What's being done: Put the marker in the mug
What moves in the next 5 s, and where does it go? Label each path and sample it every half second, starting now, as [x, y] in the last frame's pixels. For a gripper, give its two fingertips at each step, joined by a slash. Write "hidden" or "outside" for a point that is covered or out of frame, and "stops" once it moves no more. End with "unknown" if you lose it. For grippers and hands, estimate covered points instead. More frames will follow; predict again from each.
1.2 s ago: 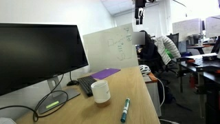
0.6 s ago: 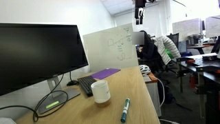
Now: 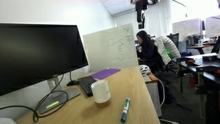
green and white marker: [125, 110] [125, 110] [125, 110] [125, 110] [125, 110] [125, 110] [125, 110] [125, 109] [124, 108] [116, 95] [113, 76]
gripper: [142, 29]/[140, 29] [153, 33]/[148, 34] [155, 46]/[143, 49] [145, 57]/[132, 61] [145, 58]/[130, 62] [146, 76]/[128, 80] [140, 93]/[122, 96] [134, 102]/[120, 104] [127, 104]/[123, 105] [118, 91]/[115, 92] [113, 70]/[109, 70]

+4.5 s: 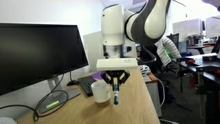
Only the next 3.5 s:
green and white marker: [116, 94] [113, 75] [109, 63] [105, 68] [102, 85] hidden hidden [99, 89]
gripper: [118, 90]/[114, 90] [113, 69]/[109, 69] [110, 57]/[106, 58] [105, 57]/[101, 58] [100, 67]/[97, 67] [101, 72]/[95, 74] [99, 70]/[84, 74] [94, 71]/[78, 75]

